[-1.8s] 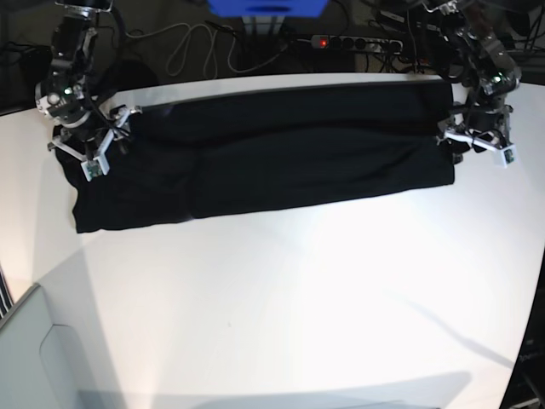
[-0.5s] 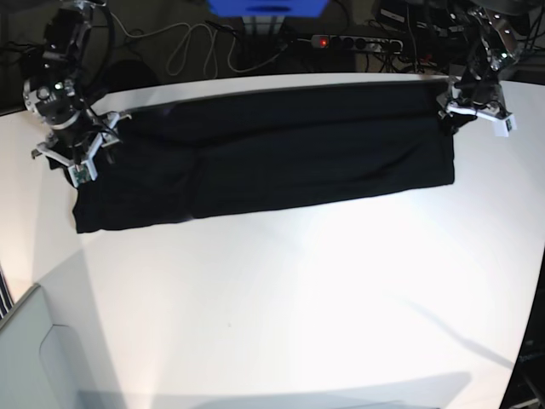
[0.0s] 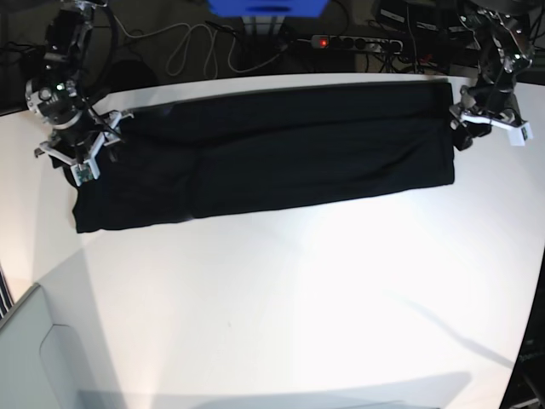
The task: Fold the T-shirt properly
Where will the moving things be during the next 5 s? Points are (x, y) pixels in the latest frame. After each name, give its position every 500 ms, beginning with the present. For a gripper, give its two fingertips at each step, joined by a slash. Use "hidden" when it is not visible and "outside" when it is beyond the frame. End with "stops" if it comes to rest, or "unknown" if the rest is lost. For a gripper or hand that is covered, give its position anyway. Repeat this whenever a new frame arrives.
black T-shirt with sun print: (258, 154) (258, 154) (258, 154) (258, 156) (246, 157) (229, 158) (217, 158) (209, 158) (204, 158) stops
robot's left gripper: (488, 135)/(471, 147) (467, 126)/(450, 138) (460, 124)/(456, 128) (461, 137)/(460, 138) (433, 154)/(431, 155) (340, 158)/(338, 158) (295, 170)/(293, 170) (256, 179)/(254, 179) (243, 176)/(241, 176) (236, 175)/(234, 175) (233, 187)/(231, 187)

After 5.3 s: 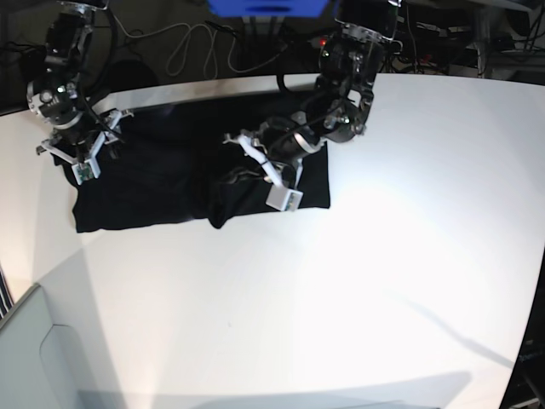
black T-shirt with sun print: (203, 158) (203, 158) (203, 158) (203, 158) (201, 159) (198, 159) (202, 159) (203, 158) (228, 156) (248, 154) (257, 154)
robot's left gripper: (233, 185)/(231, 185) (231, 181)/(215, 177) (295, 197)/(273, 192) (401, 180)/(383, 186) (415, 162)/(397, 169) (414, 157)/(396, 165) (413, 158)/(396, 166) (370, 168)/(351, 173) (341, 174)/(323, 179) (340, 172)/(322, 177) (400, 150)/(381, 156)
robot's right gripper: (107, 165)/(81, 172) (107, 165)/(81, 172) (103, 180)/(74, 188) (125, 183)/(93, 192) (86, 186)/(47, 188) (87, 185)/(51, 185) (94, 180)/(87, 181) (96, 188)/(91, 189) (152, 189)/(147, 192) (252, 175)/(248, 180) (259, 178)/(255, 182)

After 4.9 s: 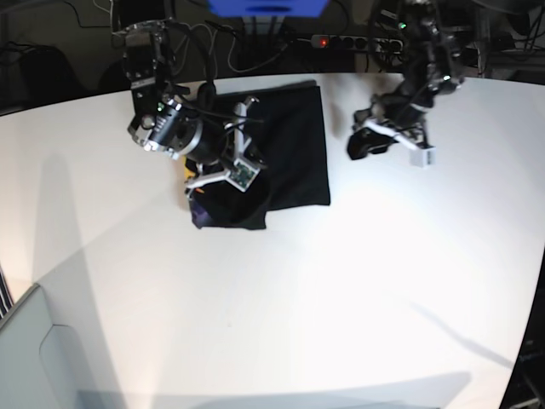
robot's left gripper: (383, 155)/(365, 161) (380, 156)/(361, 161) (398, 145)/(379, 151) (434, 128)/(418, 137) (434, 128)/(417, 137) (434, 128)/(417, 137) (434, 129)/(417, 138) (451, 126)/(435, 136) (454, 113)/(438, 124) (467, 108)/(452, 120) (467, 109)/(452, 121)
robot's right gripper: (257, 178)/(254, 182) (284, 169)/(281, 174) (285, 169)/(282, 173) (273, 179)/(270, 183) (288, 157)/(270, 184) (249, 180)/(225, 206) (307, 119)/(289, 146) (312, 107)/(297, 137) (310, 195)/(291, 219) (327, 189)/(304, 215) (317, 196)/(312, 202)

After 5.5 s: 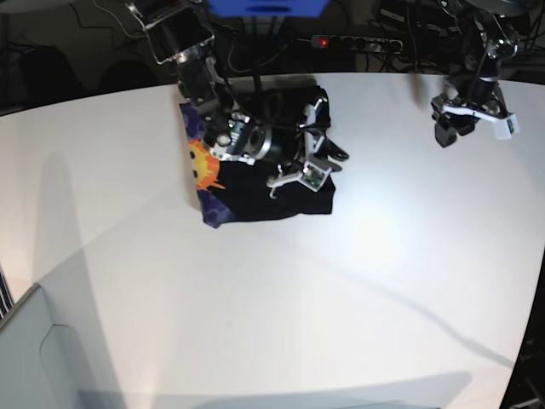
black T-shirt with sun print: (260, 156) (260, 156) (260, 156) (257, 155) (253, 155) (247, 155) (233, 159) (220, 163) (215, 166) (215, 168) (216, 170)
robot's left gripper: (471, 129)/(454, 140) (432, 149)/(413, 160) (349, 167)/(328, 175) (342, 154)/(322, 162) (307, 154)/(300, 155) (291, 178)/(287, 176) (260, 223)/(257, 218) (212, 221)/(213, 216) (217, 256)/(215, 226) (281, 330)/(264, 300) (489, 225)/(462, 223)
robot's right gripper: (338, 172)/(332, 180) (288, 197)/(259, 222) (191, 196)/(157, 214) (173, 192)/(139, 209) (167, 192)/(131, 210) (130, 189)/(92, 204) (88, 167)/(50, 173) (79, 154)/(42, 155) (81, 155)/(44, 156) (107, 171)/(68, 175) (146, 183)/(145, 184)

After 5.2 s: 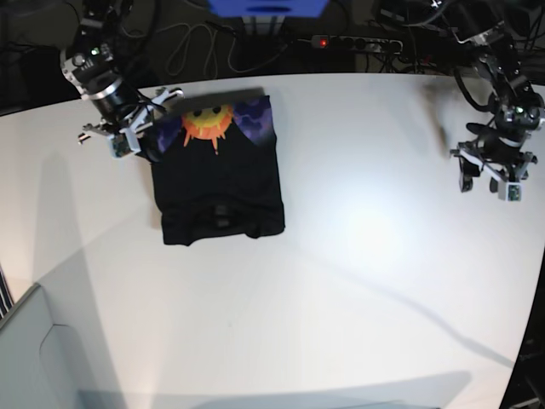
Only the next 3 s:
robot's left gripper: (499, 194)/(474, 194) (502, 166)/(478, 167) (496, 152)/(472, 153) (498, 135)/(474, 138) (489, 94)/(488, 94) (458, 10)/(458, 10) outside
robot's right gripper: (146, 167)/(144, 168) (151, 148)/(150, 148) (132, 155)/(131, 155) (138, 139)/(137, 139) (101, 121)/(100, 121) (129, 26)/(128, 26) (175, 14)/(174, 14)

